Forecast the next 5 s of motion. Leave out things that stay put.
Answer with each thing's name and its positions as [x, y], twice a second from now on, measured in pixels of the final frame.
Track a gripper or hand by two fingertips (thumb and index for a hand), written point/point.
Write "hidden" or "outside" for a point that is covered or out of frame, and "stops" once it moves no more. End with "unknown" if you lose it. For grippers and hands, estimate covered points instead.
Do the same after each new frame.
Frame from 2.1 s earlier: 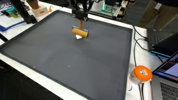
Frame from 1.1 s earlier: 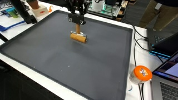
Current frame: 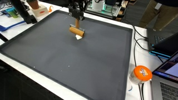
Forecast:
wooden hand roller: [77, 29] [78, 28] [80, 26] [84, 17] [82, 15] [76, 19] [71, 19] [71, 18] [75, 24] [77, 27] [77, 28]
gripper: [74, 14]/[80, 17] [76, 14]/[81, 16] [77, 14]/[82, 16] outside outside [76, 2]/[82, 4] outside [76, 0]/[81, 2] [79, 7]/[85, 9] [80, 11]/[85, 14] [80, 13]/[85, 15]

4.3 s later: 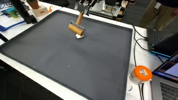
wooden hand roller: [77, 26] [77, 27] [77, 28] [77, 29] [77, 30] [78, 32] [78, 30] [78, 24] [76, 20] stops
gripper: [80, 10]/[85, 13] [80, 13]/[85, 15] [80, 13]/[85, 15] [80, 13]/[85, 16] [79, 14]/[84, 17] [79, 17]/[85, 19] [81, 15]/[86, 17] [78, 6]/[84, 9] outside/[82, 2] outside/[79, 2] [74, 0]/[80, 3]

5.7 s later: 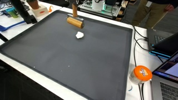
wooden hand roller: [75, 19] [74, 19] [72, 23] [70, 25] [69, 26] [67, 26] [66, 29] [67, 32] [67, 32] [69, 33] [70, 33]
gripper: outside/[77, 1] outside/[73, 0] [64, 3]/[70, 5] [61, 7]/[67, 9] [60, 7]/[65, 10] [55, 8]/[60, 10] [54, 11]/[59, 14] [55, 15]/[59, 18] [55, 15]/[59, 19] [56, 17]/[60, 21] [57, 19]/[61, 22]

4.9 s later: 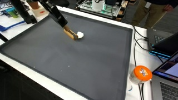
wooden hand roller: [70, 33] [70, 34] [69, 35] [69, 36] [68, 38] [69, 39] [68, 37] [65, 35] [63, 32] [65, 28] [72, 23]
human hand: [164, 9]/[166, 11] [164, 9]/[166, 11] [164, 8]/[166, 10] [164, 8]/[166, 10] [164, 8]/[166, 10] [164, 8]/[166, 10] [164, 9]/[166, 11] [164, 10]/[167, 13] [164, 12]/[167, 15] [165, 13]/[167, 16] [166, 14]/[168, 17]
gripper: [57, 18]/[61, 22] [56, 20]/[61, 23] [56, 20]/[60, 23] [55, 24]/[59, 27] [55, 26]/[59, 29] [56, 27]/[60, 30] [56, 25]/[60, 28] [57, 24]/[61, 27] [48, 17]/[52, 20] [52, 9]/[54, 13] [65, 5]/[65, 8]

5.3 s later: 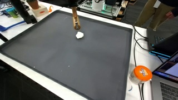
wooden hand roller: [76, 19] [84, 9] [83, 14] [83, 23] [83, 28] [81, 31] [80, 33] [76, 33] [73, 33] [76, 32] [78, 32]
human hand: [166, 15]/[169, 18] [166, 14]/[168, 16] [167, 13]/[169, 15] [169, 14]/[171, 16] [170, 14]/[173, 17] [171, 15]/[173, 17] [171, 15]/[174, 18] [172, 15]/[174, 18] [171, 16]/[174, 19] [171, 16]/[173, 19] [173, 16]/[175, 19]
gripper: outside/[72, 2] outside outside [83, 8]/[84, 11] [84, 10]/[83, 13] [82, 14]/[81, 17] [79, 16]/[78, 19] [78, 17]/[76, 20] [75, 18]/[73, 22] [78, 15]/[76, 19] [82, 16]/[80, 19]

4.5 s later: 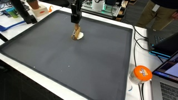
wooden hand roller: [76, 32] [78, 32] [84, 34] [88, 33] [86, 32] [82, 32] [80, 32] [82, 33] [85, 33] [88, 28] [89, 16]
human hand: [170, 16]/[173, 19] [173, 16]/[175, 19] [175, 17]/[177, 19] [176, 17]/[177, 19] [175, 16]/[177, 19] [174, 16]/[176, 19] [173, 16]/[175, 19] [173, 16]/[175, 19] [173, 16]/[175, 19] [173, 16]/[175, 19] outside
gripper: [78, 16]/[76, 19] [82, 16]/[80, 19] [84, 17]/[83, 20] [89, 19]/[89, 22] [84, 10]/[84, 13] [81, 15]/[80, 19] [81, 16]/[81, 20] [81, 16]/[82, 21] [83, 17]/[84, 21] [86, 13]/[88, 17] outside

